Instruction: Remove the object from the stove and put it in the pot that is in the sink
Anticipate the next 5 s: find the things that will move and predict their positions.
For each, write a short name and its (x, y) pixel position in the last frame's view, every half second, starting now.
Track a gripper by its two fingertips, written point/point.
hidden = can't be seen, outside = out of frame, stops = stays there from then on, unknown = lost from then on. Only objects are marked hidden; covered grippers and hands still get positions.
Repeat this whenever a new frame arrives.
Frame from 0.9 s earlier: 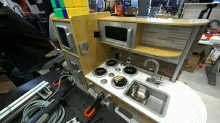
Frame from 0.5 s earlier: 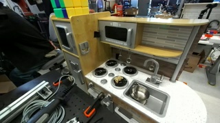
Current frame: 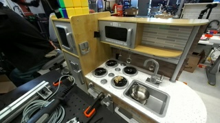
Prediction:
gripper: (62, 18)/(56, 12) (94, 44)/(89, 37) (109, 52)/(104, 45) (115, 53)/(109, 47) (127, 59)/(122, 53) (117, 77)/(115, 70) (121, 78)/(115, 71) (123, 77)/(114, 70) (121, 75)/(112, 68) (117, 75)/(111, 68) (122, 78)/(116, 71)

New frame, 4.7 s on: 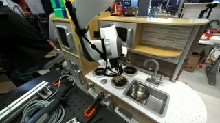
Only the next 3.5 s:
small tan spotted toy: (118, 80) (118, 80) (118, 80) (124, 78) (134, 79) (137, 86) (139, 94) (140, 97)
gripper: (120, 75)/(113, 69) (122, 81)/(116, 74) (119, 81)/(116, 77) (120, 79)/(120, 77) (136, 83)/(135, 82) (136, 88)/(135, 86) (139, 92)/(137, 85) (136, 83)/(129, 72)

